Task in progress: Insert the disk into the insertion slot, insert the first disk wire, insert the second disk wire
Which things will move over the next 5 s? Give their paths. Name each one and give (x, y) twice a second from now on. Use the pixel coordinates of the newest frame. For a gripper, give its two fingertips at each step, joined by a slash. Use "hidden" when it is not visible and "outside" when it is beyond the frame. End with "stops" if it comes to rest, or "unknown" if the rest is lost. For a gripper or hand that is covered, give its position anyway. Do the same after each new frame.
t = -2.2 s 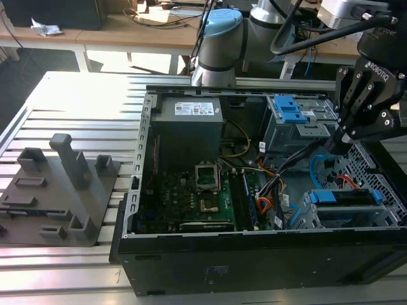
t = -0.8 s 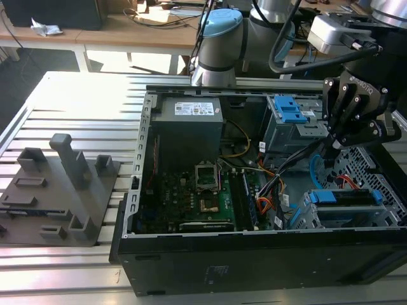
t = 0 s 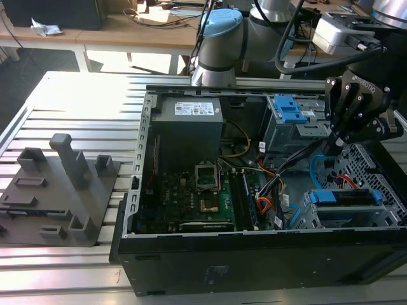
gripper: (331, 152)/(331, 152) (329, 150)/(332, 155) (327, 151)/(334, 160) (327, 156)/(334, 165) (327, 158)/(333, 167) (329, 161)/(331, 164) (331, 165)/(333, 168) (338, 173)/(340, 176) (345, 180)/(347, 183) (349, 184)/(352, 187) (350, 185)/(353, 188)

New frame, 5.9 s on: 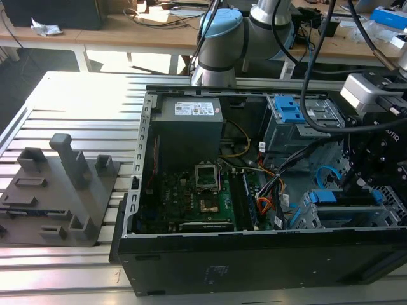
gripper: (350, 184)/(352, 187) (350, 185)/(353, 188) (351, 187)/(353, 190) (351, 187)/(353, 191) (352, 188)/(354, 191) (351, 188)/(354, 191) (351, 188)/(354, 191) (351, 185)/(356, 192) (355, 179)/(361, 186) (362, 177)/(363, 177) (366, 172)/(367, 172)

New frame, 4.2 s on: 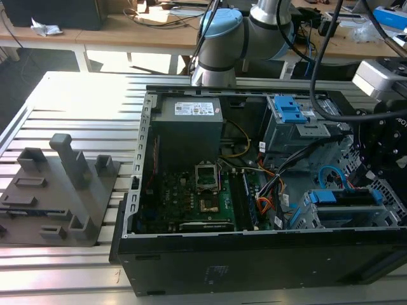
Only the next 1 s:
gripper: (358, 179)/(361, 183) (366, 173)/(366, 173) (367, 172)/(367, 172)

